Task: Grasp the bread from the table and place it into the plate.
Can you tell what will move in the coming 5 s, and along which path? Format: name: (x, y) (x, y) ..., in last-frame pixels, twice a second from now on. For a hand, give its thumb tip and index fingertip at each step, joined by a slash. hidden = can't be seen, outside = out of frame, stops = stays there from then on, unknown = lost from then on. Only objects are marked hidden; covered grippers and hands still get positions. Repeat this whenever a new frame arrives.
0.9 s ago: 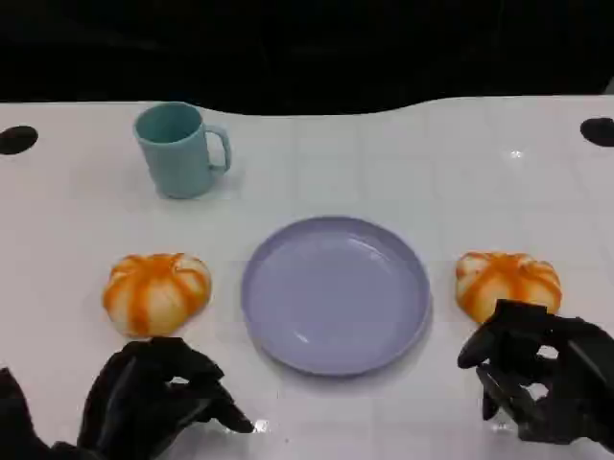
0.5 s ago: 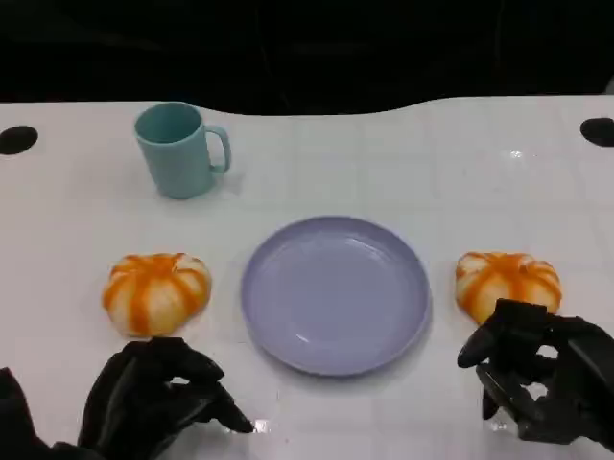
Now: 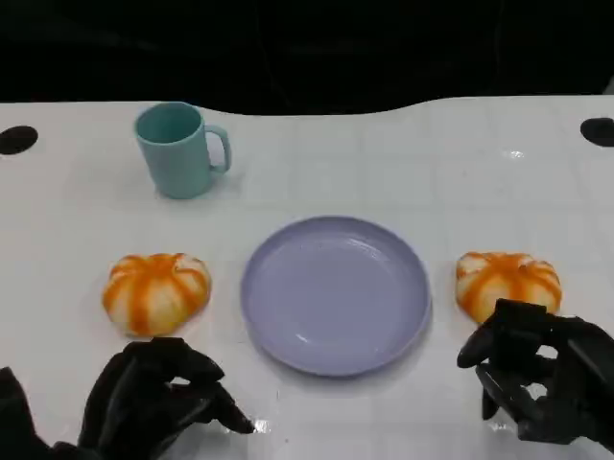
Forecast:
orange striped bread: (508, 291) (508, 291) (508, 291) (508, 291) (508, 291) (508, 291) (508, 290) (504, 286) (491, 277) (453, 256) (406, 250)
right robot hand: (479, 367)/(460, 363) (479, 362)/(460, 359) (481, 347)/(453, 307) (494, 341)/(456, 262) (516, 352)/(463, 251) (511, 351)/(454, 255) (508, 349)/(452, 263) (498, 336)/(453, 262) (479, 324)/(442, 270) (445, 306)/(410, 257) (403, 300)/(367, 255)

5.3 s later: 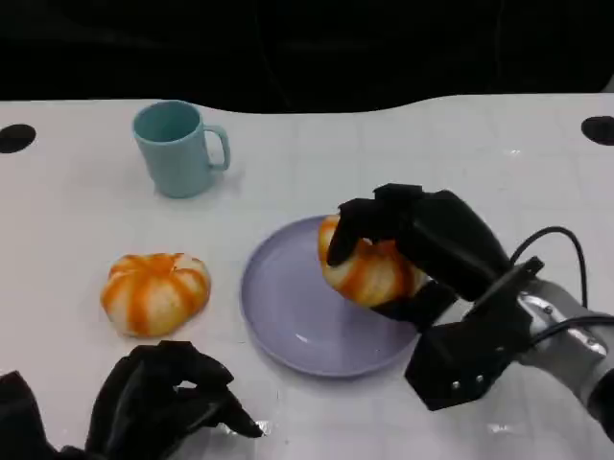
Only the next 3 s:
orange striped bread: (371, 261) (352, 276) (332, 290) (332, 314) stops
right robot hand: (369, 307)/(331, 263) (359, 310)/(316, 253) (348, 314)/(300, 243) (379, 333)/(331, 246) (411, 350)/(373, 282) (445, 366)/(418, 327) (478, 381)/(463, 372)

